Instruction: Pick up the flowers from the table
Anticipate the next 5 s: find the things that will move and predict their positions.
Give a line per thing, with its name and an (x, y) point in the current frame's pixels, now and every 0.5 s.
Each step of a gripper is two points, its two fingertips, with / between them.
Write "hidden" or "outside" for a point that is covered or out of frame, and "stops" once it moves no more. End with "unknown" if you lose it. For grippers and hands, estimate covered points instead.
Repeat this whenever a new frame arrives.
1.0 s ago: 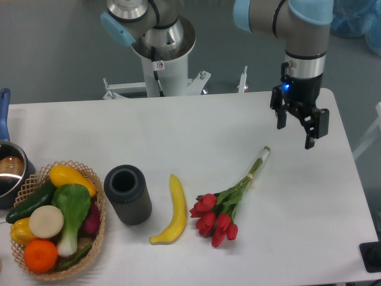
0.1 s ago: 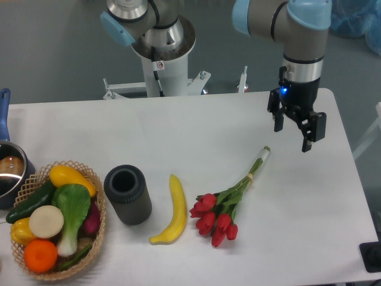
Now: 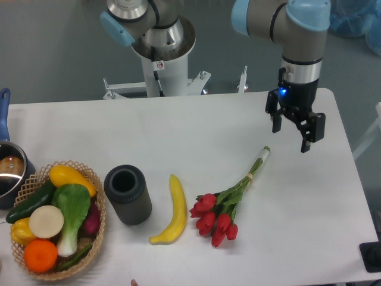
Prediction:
gripper: (303, 151)/(278, 132) (288, 164)/(259, 146) (265, 189)/(236, 169) (261, 192)/(234, 172) (257, 193)/(231, 173) (254, 194)/(228, 175) (254, 194)/(229, 175) (252, 197)/(228, 178) (245, 196)/(229, 183) (241, 194)/(232, 187) (240, 193)/(233, 188)

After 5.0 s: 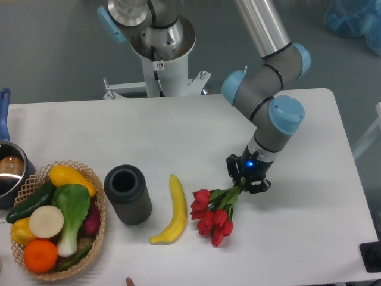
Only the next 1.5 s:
bouquet of red tulips: (225, 203) (225, 203) (227, 200) (229, 188)
gripper: (240, 193)/(233, 188) (242, 192)/(235, 187) (243, 192)/(235, 187) (238, 188)/(229, 182)

